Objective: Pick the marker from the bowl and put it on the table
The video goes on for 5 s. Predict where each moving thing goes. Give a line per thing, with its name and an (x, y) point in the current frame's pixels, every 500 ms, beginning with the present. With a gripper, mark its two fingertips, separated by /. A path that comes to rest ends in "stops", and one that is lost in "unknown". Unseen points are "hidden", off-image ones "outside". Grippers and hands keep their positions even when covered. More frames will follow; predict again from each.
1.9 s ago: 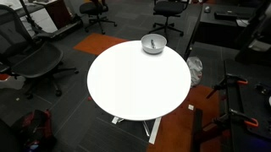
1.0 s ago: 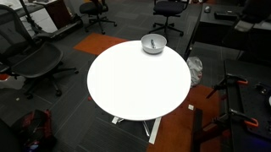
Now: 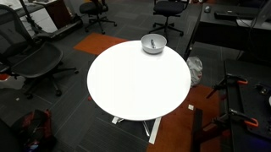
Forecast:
gripper: outside (192, 1)/outside (185, 8)/(167, 8) (178, 16)/(161, 16) (171, 24)/(156, 24) (170, 27)/(155, 28) (169, 29)/(155, 29) (166, 31)/(153, 30) (165, 33)/(151, 33) (164, 38)/(151, 39) (164, 41)/(151, 43)

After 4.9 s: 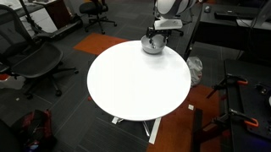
teal marker: (153, 44) (153, 44) (153, 44) (153, 44) (153, 44) (155, 43) (158, 40) (160, 39) (160, 46) (160, 54) (161, 61)
gripper: (164, 41)/(151, 42) (162, 41)/(149, 42) (160, 42)/(148, 44) (156, 44)/(151, 45) (154, 44)/(152, 45) (156, 41)/(153, 42) (159, 34)/(157, 34) (159, 33)/(156, 34) (157, 41)/(155, 42) (157, 51)/(155, 52) (159, 58)/(157, 59)

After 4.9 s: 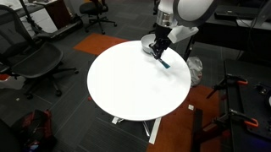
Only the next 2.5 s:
teal marker: (160, 60) (161, 68) (160, 75) (164, 72) (161, 75) (163, 72)
gripper: (159, 57)/(156, 58) (159, 65)/(157, 66) (160, 66)/(155, 69) (164, 60)/(152, 66) (166, 53)/(153, 59) (173, 47)/(160, 54)

